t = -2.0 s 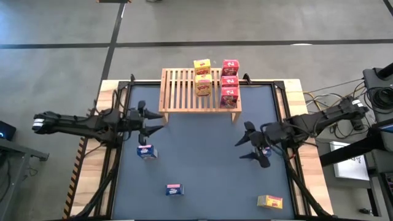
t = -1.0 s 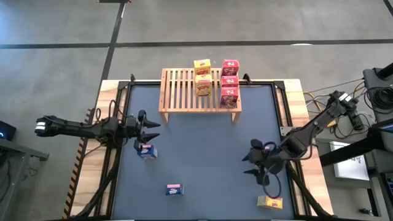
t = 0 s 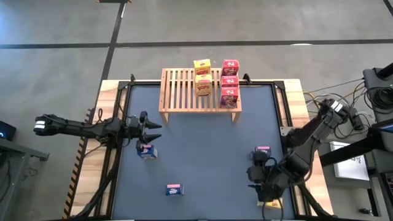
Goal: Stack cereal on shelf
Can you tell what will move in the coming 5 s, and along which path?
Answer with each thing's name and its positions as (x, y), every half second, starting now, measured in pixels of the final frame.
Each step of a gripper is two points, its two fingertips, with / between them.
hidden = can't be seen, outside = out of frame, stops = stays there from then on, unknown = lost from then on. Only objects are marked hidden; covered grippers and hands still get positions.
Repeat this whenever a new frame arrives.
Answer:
robot's left gripper: (162, 127)/(161, 135) (159, 125)/(158, 133) (142, 116)/(139, 124) (144, 112)/(143, 119) (135, 95)/(140, 98) (136, 96)/(141, 98) (146, 104)/(149, 110) (149, 109)/(152, 115) stops
robot's right gripper: (249, 186)/(248, 174) (253, 191)/(252, 179) (261, 190)/(261, 179) (271, 198)/(271, 187) (275, 201)/(275, 190) (272, 199)/(272, 187) (271, 198)/(271, 186) (273, 199)/(272, 187) (274, 200)/(274, 189) (283, 212)/(281, 200) (286, 215)/(281, 202)

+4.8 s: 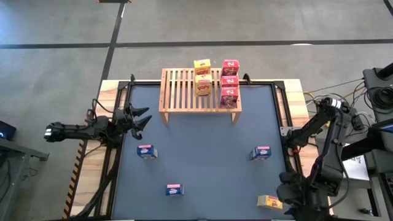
yellow cereal box: (270, 202) (270, 202) (270, 202) (270, 202) (270, 202) (270, 202) (270, 203) (270, 203) (270, 203) (262, 202) (253, 201)
robot's right gripper: (285, 214)/(281, 202) (285, 213)/(281, 200) (282, 207)/(280, 195) (278, 207)/(276, 195) (278, 208)/(278, 197) (278, 208)/(278, 196) (277, 209)/(277, 196) (275, 207)/(274, 195) (273, 206)/(273, 195) (273, 204)/(273, 197) (267, 206)/(265, 199)

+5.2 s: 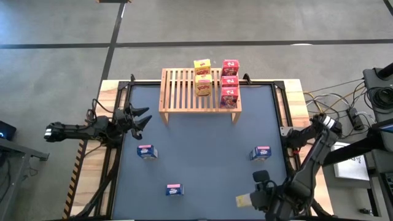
yellow cereal box: (250, 200) (244, 193) (236, 172) (227, 147) (219, 119) (214, 101) (206, 101) (191, 108) (186, 110) (188, 129) (200, 136)
robot's right gripper: (257, 202)/(255, 195) (248, 196)/(247, 188) (241, 182)/(239, 175) (232, 148)/(230, 141) (223, 124)/(221, 117) (221, 101)/(220, 94) (208, 99)/(209, 93) (196, 110)/(197, 103) (192, 111)/(192, 104) (192, 135)/(191, 128) (209, 138)/(209, 131)

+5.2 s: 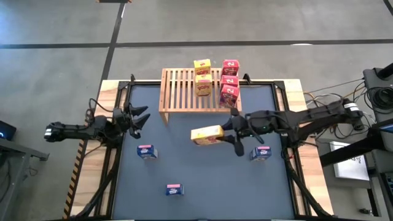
yellow cereal box: (208, 135) (211, 136) (210, 135) (210, 134) (210, 134) (210, 134) (211, 134) (208, 126) (207, 109) (202, 97) (206, 101)
robot's left gripper: (148, 107)/(150, 114) (160, 114)/(161, 121) (190, 118)/(191, 129) (206, 123)/(206, 139) (210, 125)/(210, 139) (210, 127)/(210, 135) (210, 128)/(210, 134) (204, 123)/(205, 129) (202, 106)/(203, 113) (194, 94)/(196, 100) (200, 97)/(201, 102)
robot's right gripper: (216, 137)/(215, 131) (218, 139)/(218, 132) (218, 138)/(218, 132) (218, 137)/(218, 130) (218, 136)/(218, 130) (218, 136)/(218, 130) (218, 137)/(218, 130) (222, 141)/(222, 127) (233, 138)/(232, 124) (234, 144)/(232, 129) (234, 145)/(232, 130)

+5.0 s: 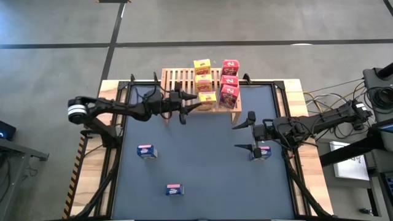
robot's left gripper: (200, 97)/(201, 102) (200, 95)/(201, 101) (200, 94)/(202, 100) (198, 95)/(200, 104) (177, 100)/(179, 109) (171, 117)/(172, 126) (175, 121)/(176, 129) (180, 122)/(181, 131) stops
robot's right gripper: (234, 145)/(232, 130) (234, 145)/(232, 130) (234, 145)/(232, 130) (234, 145)/(232, 130) (234, 145)/(232, 130) (231, 145)/(230, 131) (238, 148)/(237, 134) (254, 149)/(254, 136) (262, 154)/(263, 141) stops

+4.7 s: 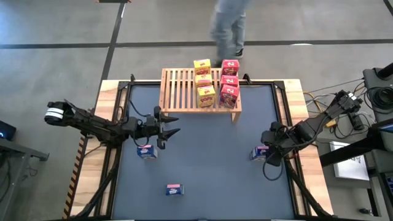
robot's right gripper: (263, 153)/(265, 140) (263, 153)/(265, 140) (263, 153)/(265, 140) (261, 157)/(262, 144) (262, 158)/(262, 145) (261, 158)/(261, 145) (259, 157)/(260, 144) (259, 156)/(260, 143) (259, 155)/(260, 145) stops

